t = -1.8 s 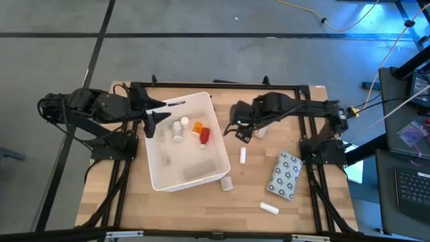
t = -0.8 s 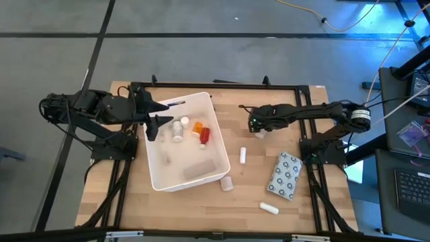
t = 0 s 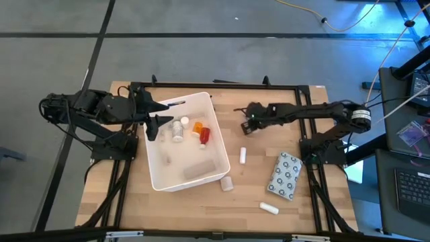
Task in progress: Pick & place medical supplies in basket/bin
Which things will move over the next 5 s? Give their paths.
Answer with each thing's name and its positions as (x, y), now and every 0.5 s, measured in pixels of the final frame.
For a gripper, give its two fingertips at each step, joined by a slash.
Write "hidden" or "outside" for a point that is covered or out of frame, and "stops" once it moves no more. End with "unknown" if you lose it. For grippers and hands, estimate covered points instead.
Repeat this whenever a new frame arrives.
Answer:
clear-wrapped gauze pack: (259, 124) (219, 90) (192, 136) (195, 153) (200, 160) stops
robot's left gripper: (170, 108)/(174, 117) (170, 109)/(174, 118) (170, 112)/(174, 121) (170, 112)/(174, 121) (170, 112)/(174, 121) (170, 112)/(174, 121) (170, 112)/(174, 121) (170, 112)/(174, 121) (170, 110)/(174, 119) (174, 113)/(178, 121) (177, 118)/(181, 126)
robot's right gripper: (250, 125)/(253, 123) (219, 96)/(221, 92) (192, 142)/(192, 137) (194, 160)/(194, 156) (202, 164)/(201, 159) (204, 169)/(202, 158) (189, 160)/(190, 147) (201, 161)/(204, 145) (224, 186)/(232, 171) (231, 192)/(242, 182) (221, 187)/(231, 180)

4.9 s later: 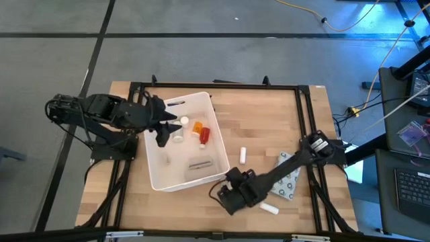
short beige bandage roll: (227, 184) (227, 184) hidden (221, 150) (193, 138) (182, 154) (189, 163) (189, 163) (188, 167) stops
robot's left gripper: (177, 118)/(182, 127) (177, 119)/(181, 127) (177, 120)/(181, 129) (177, 117)/(180, 126) (174, 112)/(176, 121) stops
robot's right gripper: (224, 186)/(235, 179) (222, 187)/(229, 182) (228, 192)/(232, 187) (232, 172)/(235, 167) (191, 143)/(193, 136) (181, 157)/(181, 151) (189, 162)/(188, 157) (189, 163)/(188, 157) (190, 170)/(188, 161) (179, 165)/(175, 153) (198, 169)/(199, 154)

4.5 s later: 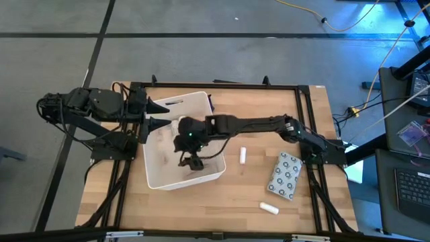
small white gauze roll: (243, 155) (243, 155) (243, 155) hidden hidden hidden (243, 155) hidden (215, 131) (189, 144) hidden
robot's left gripper: (170, 111)/(172, 122) (171, 112)/(173, 122) (177, 115)/(180, 124) (182, 123)/(185, 131) (182, 126)/(184, 135) (182, 127)/(184, 136) (182, 127)/(184, 136) (181, 127)/(184, 136) (179, 121)/(181, 131) (173, 114)/(174, 124) (171, 116)/(172, 126)
robot's right gripper: (179, 165)/(175, 153) (198, 169)/(199, 154) (228, 186)/(234, 172) (247, 181)/(256, 169) (255, 155)/(267, 150) (240, 153)/(250, 151) (239, 156)/(247, 153) (241, 154)/(243, 153) (221, 132)/(221, 130) (183, 148)/(183, 146) (186, 163)/(185, 161)

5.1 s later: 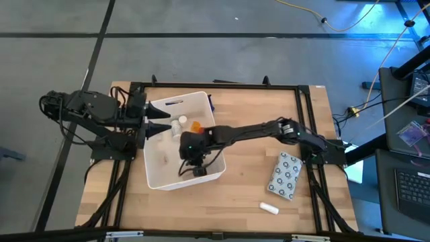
white gauze roll: (269, 208) (269, 208) (269, 208) (269, 208) (269, 208) (269, 208) hidden hidden hidden (228, 172) (212, 168)
robot's left gripper: (171, 116)/(172, 127) (171, 116)/(172, 127) (171, 116)/(172, 127) (171, 117)/(172, 127) (172, 116)/(174, 126) (180, 123)/(183, 132) (183, 127)/(185, 136) (183, 127)/(185, 137) (183, 128)/(185, 137) (186, 127)/(187, 137) (182, 121)/(182, 131)
robot's right gripper: (187, 165)/(186, 163) (188, 167)/(187, 165) (189, 173)/(188, 164) (189, 167)/(187, 156) (225, 186)/(224, 173) (259, 215)/(261, 201) (273, 221)/(276, 209) (271, 216)/(274, 205) (269, 212)/(270, 207) (246, 205)/(246, 203) (199, 152)/(199, 150)

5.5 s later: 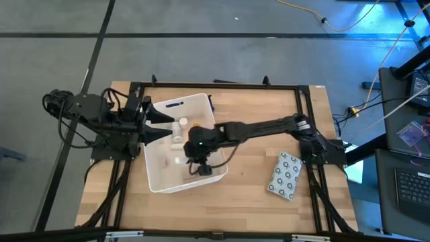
white plastic bin: (183, 143) (183, 143) (184, 144) (184, 145) (184, 145) (184, 145) (184, 145) (182, 141) (171, 124) (165, 114) (164, 114)
clear-wrapped gauze pack: (200, 166) (200, 166) (201, 167) (202, 167) (202, 167) (202, 167) (202, 167) (200, 164) (191, 147) (183, 138) (182, 139)
short beige bandage roll: (189, 173) (189, 173) (189, 173) (189, 174) (189, 174) (189, 174) (189, 174) (188, 170) (180, 156) hidden hidden
small white gauze roll: (178, 147) (178, 147) (179, 147) (179, 147) hidden hidden (179, 147) (177, 145) (169, 131) (165, 119) (165, 119)
white gauze roll: (184, 160) (192, 158) hidden hidden (195, 152) (195, 152) (195, 152) (193, 149) (184, 135) (179, 124) (179, 124)
red bottle: hidden (203, 138) (203, 139) (204, 139) (204, 139) (204, 139) (204, 139) (202, 136) (194, 124) (190, 114) (190, 115)
orange pill bottle: (196, 130) (196, 130) (196, 131) (196, 132) (196, 132) (196, 132) (196, 132) (194, 129) (184, 116) (179, 106) (178, 106)
white labelled bottle: (177, 132) (177, 132) (177, 133) (178, 133) (178, 133) (178, 133) (178, 133) (176, 130) (167, 117) (165, 105) (165, 105)
small white-capped bottle: (183, 123) (183, 123) (184, 123) (184, 124) (184, 124) (184, 124) (184, 124) (182, 121) (174, 108) (173, 97) (173, 97)
robot's left gripper: (175, 120)/(173, 132) (175, 121)/(174, 132) (175, 124)/(173, 136) (176, 124)/(174, 136) (196, 136)/(194, 149) (227, 168)/(226, 176) (200, 209)/(200, 209) (183, 199)/(183, 199) (169, 166)/(169, 166) (169, 147)/(169, 147) (170, 140)/(170, 140)
robot's right gripper: (187, 162)/(186, 160) (198, 168)/(198, 166) (201, 174)/(199, 166) (193, 166)/(191, 153) (218, 179)/(218, 164) (252, 197)/(258, 182) (246, 196)/(252, 182) (219, 193)/(221, 178) (208, 163)/(212, 150) (201, 146)/(205, 133) (200, 148)/(203, 135)

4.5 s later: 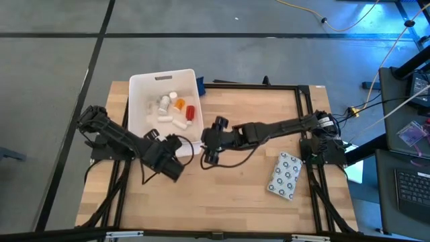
patterned grey packet: (285, 175) (285, 175) (285, 175) (285, 175) (285, 175) (285, 175) (285, 175) (281, 176) (260, 178) (240, 179) (231, 179)
robot's left gripper: (169, 147)/(169, 147) (170, 140)/(170, 140) (177, 144)/(177, 144) (193, 148)/(194, 150) (215, 166)/(217, 176) (238, 179)/(241, 189) (243, 179)/(245, 189) (244, 177)/(246, 188) (246, 173)/(248, 183) (229, 175)/(231, 184) (221, 175)/(223, 182)
robot's right gripper: (201, 146)/(205, 133) (200, 148)/(203, 135) (199, 150)/(202, 137) (205, 152)/(209, 137) (240, 184)/(245, 168) (263, 194)/(274, 185) (281, 176)/(293, 173) (278, 173)/(288, 170) (262, 181)/(270, 177) (237, 184)/(243, 177) (225, 181)/(229, 173)

